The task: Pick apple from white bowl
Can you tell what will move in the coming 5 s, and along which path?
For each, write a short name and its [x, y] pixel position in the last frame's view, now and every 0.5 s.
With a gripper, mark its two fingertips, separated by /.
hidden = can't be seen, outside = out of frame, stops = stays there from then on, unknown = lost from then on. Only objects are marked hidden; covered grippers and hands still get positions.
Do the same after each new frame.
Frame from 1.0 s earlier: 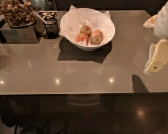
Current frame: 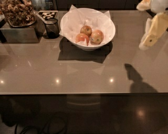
robot gripper: [142, 48]/[138, 8] [134, 36]/[131, 2] [133, 32]/[132, 0] [125, 32]/[126, 2] [117, 30]/[119, 8] [113, 27]/[114, 12] [107, 28]/[106, 14] [104, 31]/[104, 14] [103, 33]/[103, 17] [101, 34]/[101, 19] [98, 37]/[98, 22]

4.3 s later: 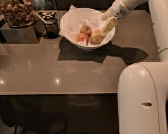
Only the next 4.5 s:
large apple with sticker: [97, 37] [97, 37] [97, 37] [97, 37] [97, 37] [97, 37] [100, 33] [101, 28] [99, 22] [105, 19]
robot gripper: [102, 34]/[102, 19] [99, 36]/[99, 21] [96, 38]/[96, 23] [95, 40]/[94, 26] [96, 42]/[96, 29] [98, 43]/[98, 31] [100, 40]/[99, 28] [100, 36]/[100, 23] [98, 29]/[99, 17] [103, 26]/[104, 14]

